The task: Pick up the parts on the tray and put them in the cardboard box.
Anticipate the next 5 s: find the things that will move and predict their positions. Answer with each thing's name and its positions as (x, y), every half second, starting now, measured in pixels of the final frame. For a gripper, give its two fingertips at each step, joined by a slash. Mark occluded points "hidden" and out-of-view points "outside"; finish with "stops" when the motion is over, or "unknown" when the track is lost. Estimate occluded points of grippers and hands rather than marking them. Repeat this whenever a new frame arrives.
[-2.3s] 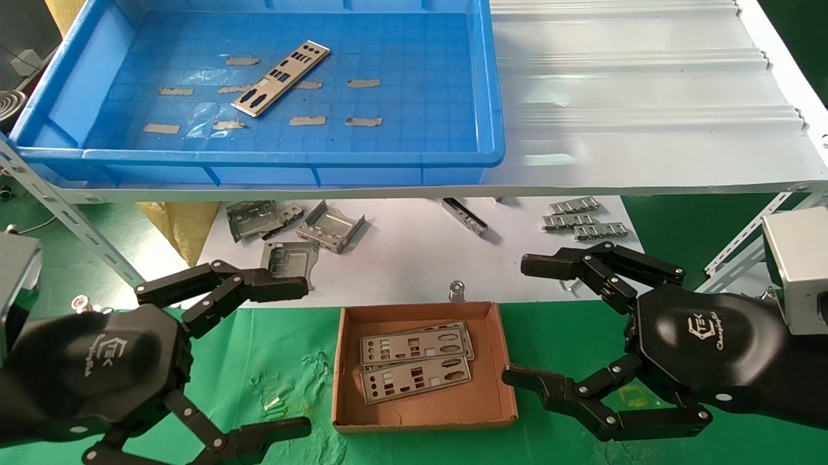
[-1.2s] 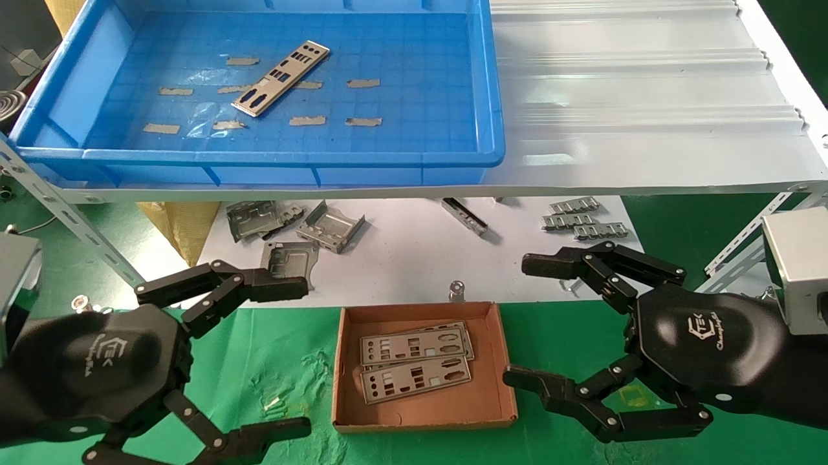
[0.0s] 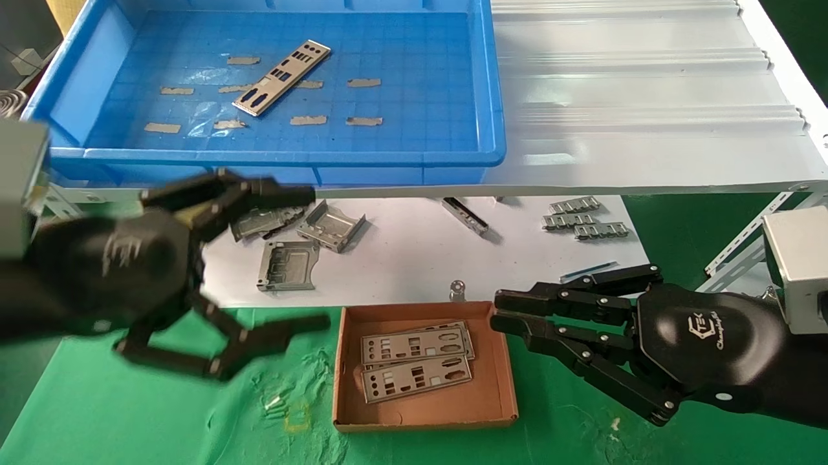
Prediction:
metal I/O shield plate: (282, 79) (282, 79) (282, 79) (282, 79) (278, 76) (275, 74) (274, 68) (297, 53) (355, 93) (398, 220) (413, 347)
robot's left gripper: (328, 270)/(310, 185) (322, 58)/(282, 19) (318, 69)/(275, 43) (320, 75)/(278, 53) (316, 76)/(283, 56) (308, 67)/(289, 55) (301, 52)/(285, 42) (321, 31)/(306, 20) (388, 76)/(378, 56) (418, 232)/(416, 206) (432, 344)/(431, 322)
robot's right gripper: (529, 326)/(531, 304) (529, 317)/(529, 312) (529, 317)/(529, 312) (528, 320)/(530, 309) (531, 336)/(535, 296) (539, 357)/(546, 282) (545, 366)/(553, 277) stops

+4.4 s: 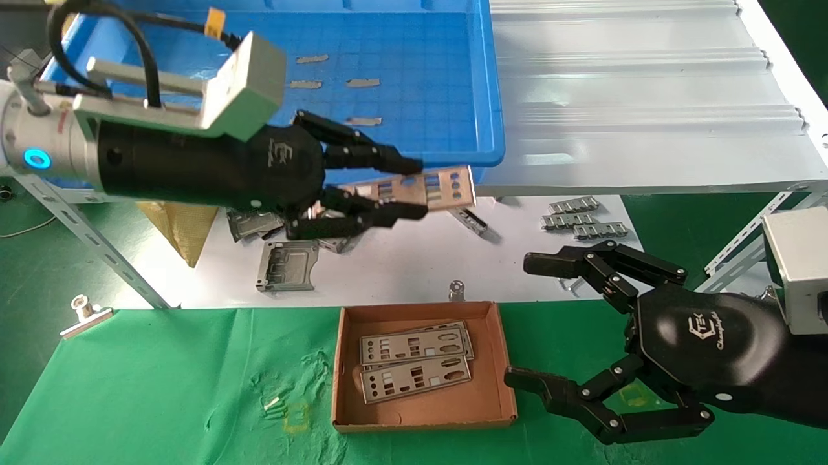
metal I/O shield plate: (395, 195) (410, 322) (411, 347) stops
robot's left gripper: (413, 196)/(410, 170) (430, 331)/(429, 308) (435, 357)/(433, 336) (432, 353)/(427, 323) (436, 362)/(425, 311) (424, 353)/(409, 294) (393, 331)/(377, 269) (357, 327)/(342, 257) (321, 361)/(312, 270) (301, 424)/(300, 306) (302, 418)/(300, 302)

